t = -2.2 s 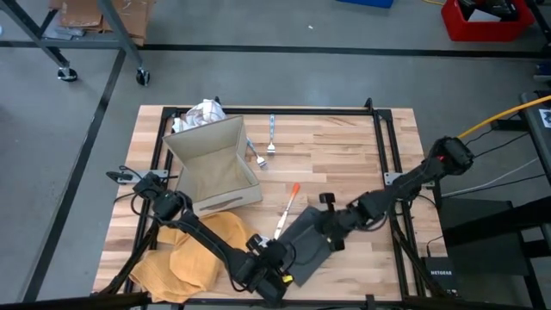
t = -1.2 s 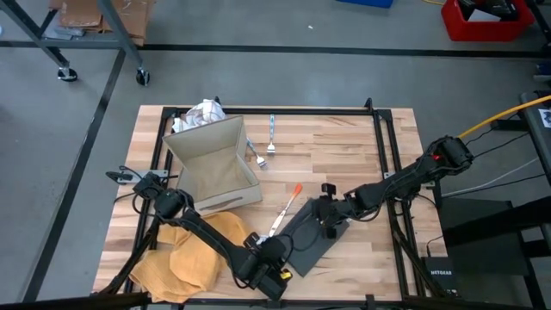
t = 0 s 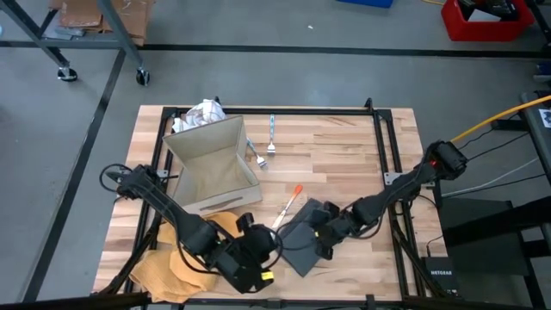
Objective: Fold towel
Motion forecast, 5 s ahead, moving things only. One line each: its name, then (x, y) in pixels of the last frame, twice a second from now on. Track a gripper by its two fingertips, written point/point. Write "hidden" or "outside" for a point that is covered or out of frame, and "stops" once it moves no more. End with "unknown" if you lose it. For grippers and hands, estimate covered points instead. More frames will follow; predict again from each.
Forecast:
dark grey folded cloth: (309, 236) (321, 226) (332, 215) (343, 205) (346, 227) (349, 249) (351, 262) stops
robot's left gripper: (278, 244)/(278, 244) (280, 228)/(280, 228) (272, 217)/(272, 217) (271, 207)/(271, 207) (270, 206)/(270, 207) (270, 206)/(271, 207) (272, 198)/(272, 198) (256, 161)/(256, 161) (246, 151)/(246, 151) (242, 140)/(242, 140) (242, 131)/(242, 131)
robot's right gripper: (311, 239)/(314, 230) (322, 232)/(326, 223) (350, 201)/(351, 192) (348, 209)/(352, 201) (348, 220)/(350, 211) (354, 257)/(355, 246) (348, 255)/(351, 245) (347, 248)/(350, 237) stops

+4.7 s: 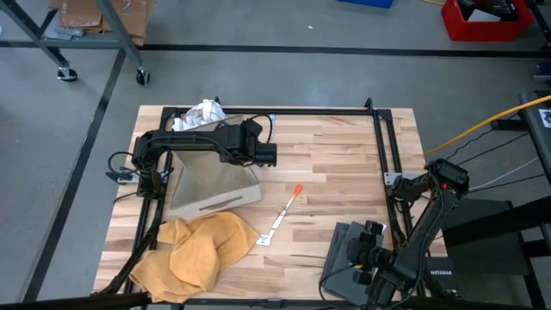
beige fabric box: (213, 166) (213, 166) (221, 167) (234, 167) (247, 168) (265, 155) (279, 150) (282, 150) (282, 150) (287, 143) (292, 138)
fork with blue handle: (271, 135) (271, 135) hidden hidden hidden (313, 139) (319, 141) (322, 142) (323, 142) (324, 141) (326, 135)
robot's left gripper: (244, 137)/(244, 137) (239, 126)/(239, 126) (231, 128)/(231, 128) (254, 148)/(254, 148) (287, 146)/(287, 146) (311, 143)/(311, 143) (329, 138)/(329, 138) (337, 112)/(337, 112) (285, 112)/(285, 112) (255, 124)/(255, 124) (245, 127)/(245, 127)
robot's right gripper: (350, 250)/(353, 239) (349, 251)/(352, 240) (349, 252)/(352, 242) (347, 251)/(350, 240) (345, 249)/(348, 239) (343, 247)/(346, 237) (331, 235)/(335, 225) (309, 211)/(316, 202) (272, 211)/(277, 200) (277, 184)/(281, 174) (309, 182)/(314, 173)

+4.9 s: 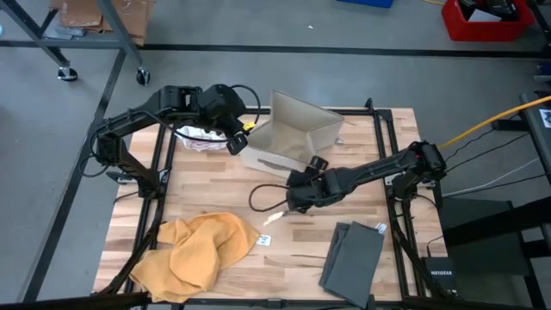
beige fabric box: (292, 138) (294, 137) (294, 138) (294, 139) (293, 139) (291, 140) (292, 141) (300, 139) (303, 136) (307, 136) (309, 137)
robot's left gripper: (245, 127)/(245, 127) (249, 134)/(249, 134) (271, 134)/(271, 134) (264, 136)/(264, 136) (263, 136)/(263, 136) (263, 136)/(263, 136) (263, 136)/(263, 136) (264, 139)/(264, 139) (267, 147)/(267, 147) (281, 145)/(281, 145) (285, 142)/(285, 142)
robot's right gripper: (299, 183)/(303, 174) (309, 189)/(314, 180) (305, 150)/(314, 143) (306, 135)/(313, 128) (310, 144)/(317, 137) (303, 137)/(311, 130) (296, 155)/(302, 147) (333, 152)/(338, 144) (342, 142)/(347, 133) (342, 142)/(347, 133) (337, 149)/(341, 139)

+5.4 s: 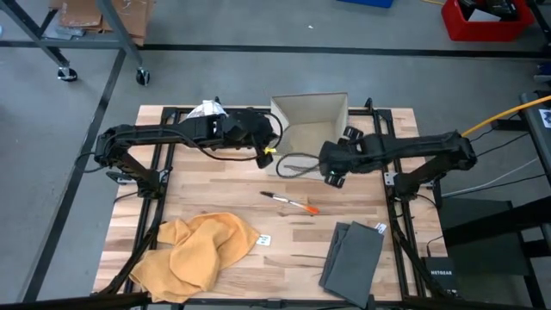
robot's left gripper: (277, 135)/(277, 135) (244, 131)/(247, 137) (243, 131)/(246, 138) (239, 128)/(242, 136) (223, 133)/(226, 140) (231, 138)/(233, 145) stops
robot's right gripper: (330, 160)/(335, 151) (322, 194)/(323, 183) (324, 214)/(324, 202) (326, 220)/(326, 208) stops

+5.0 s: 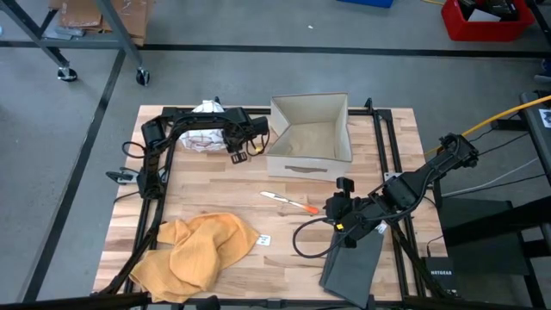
white checked towel: (204, 127) (204, 127) (204, 127) (202, 132) (200, 139) (205, 147) (213, 156) (220, 176) (219, 205) (218, 220) (218, 224)
robot's left gripper: (229, 141)/(230, 145) (228, 138)/(231, 146) (225, 145)/(227, 150) (227, 150)/(227, 150) (217, 144)/(217, 144) (216, 113)/(216, 113) (197, 79)/(197, 79) (223, 140)/(223, 140) (184, 235)/(184, 235) (186, 272)/(186, 272) (189, 280)/(189, 280)
robot's right gripper: (323, 221)/(324, 209) (323, 221)/(324, 210) (323, 221)/(324, 210) (324, 221)/(324, 209) (322, 219)/(323, 207) (314, 223)/(315, 211) (291, 201)/(296, 190) (268, 180)/(273, 169) (257, 178)/(260, 168) (235, 203)/(236, 192) (233, 209)/(233, 198)

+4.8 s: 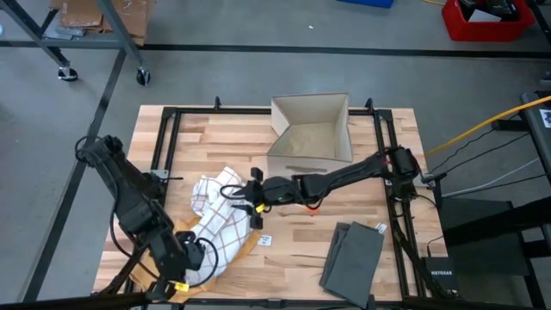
robot's left gripper: (184, 283)/(184, 283) (192, 282)/(192, 282) (195, 284)/(195, 284) stops
robot's right gripper: (231, 205)/(232, 195) (240, 201)/(238, 192) (248, 197)/(245, 189) (242, 195)/(239, 188) (239, 200)/(237, 194) (241, 200)/(238, 196) (241, 196)/(239, 191) (241, 195)/(238, 191) (240, 201)/(237, 197) (239, 206)/(236, 202) (243, 206)/(240, 202)

